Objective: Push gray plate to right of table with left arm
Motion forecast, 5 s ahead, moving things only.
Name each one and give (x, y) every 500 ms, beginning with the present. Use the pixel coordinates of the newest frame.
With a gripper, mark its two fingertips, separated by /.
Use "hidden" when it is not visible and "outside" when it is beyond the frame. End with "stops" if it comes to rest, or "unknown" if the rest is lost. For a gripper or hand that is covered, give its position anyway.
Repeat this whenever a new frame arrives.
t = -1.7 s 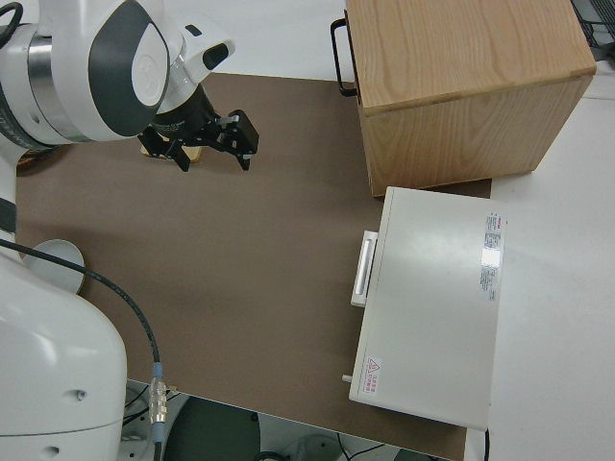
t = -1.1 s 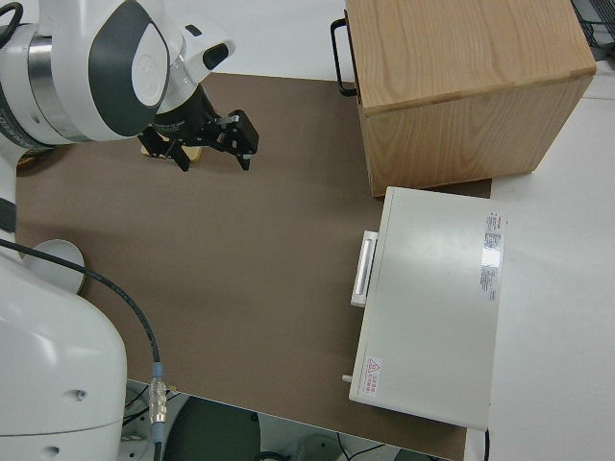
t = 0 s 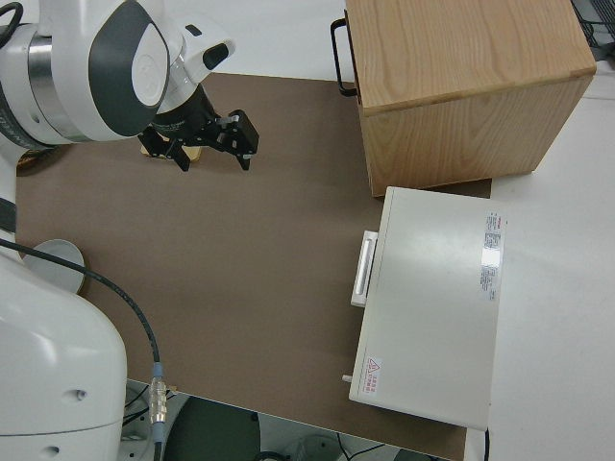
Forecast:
left gripper: outside outside outside outside (21, 257)/(17, 272) (25, 259)/(21, 271) (30, 261)/(26, 271) (35, 264)/(32, 270) stops

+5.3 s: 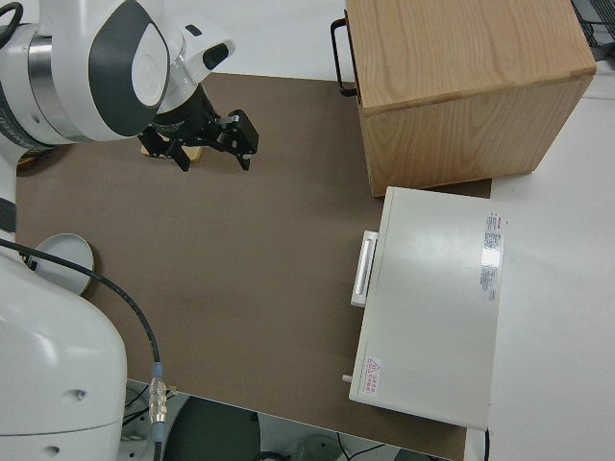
gray plate: (61, 267) (80, 271) (98, 275) (123, 283) (145, 291) (168, 297) (193, 300) (200, 299) (207, 299) stops
left gripper: (37, 266)/(34, 270) (54, 271)/(51, 275) (71, 276)/(68, 280) (94, 285)/(91, 289) (115, 294)/(112, 298) (138, 301)/(135, 305) (165, 304)/(161, 309) (175, 304)/(170, 308) (185, 303)/(179, 308) (166, 280)/(150, 284) (137, 248)/(106, 253)

